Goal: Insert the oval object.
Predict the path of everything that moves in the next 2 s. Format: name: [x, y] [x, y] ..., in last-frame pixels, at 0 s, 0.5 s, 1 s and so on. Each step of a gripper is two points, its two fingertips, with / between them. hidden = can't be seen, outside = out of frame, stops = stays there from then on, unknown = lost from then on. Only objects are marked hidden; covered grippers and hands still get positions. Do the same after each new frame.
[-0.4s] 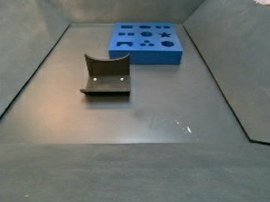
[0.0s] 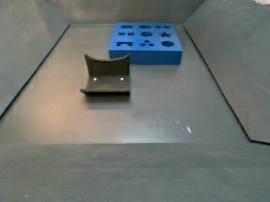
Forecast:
light blue oval peg: hidden [145, 2] [146, 11] [146, 15] [146, 25]
robot gripper: outside outside [140, 6]/[154, 6] [139, 13]/[153, 13] [138, 24]/[152, 24]

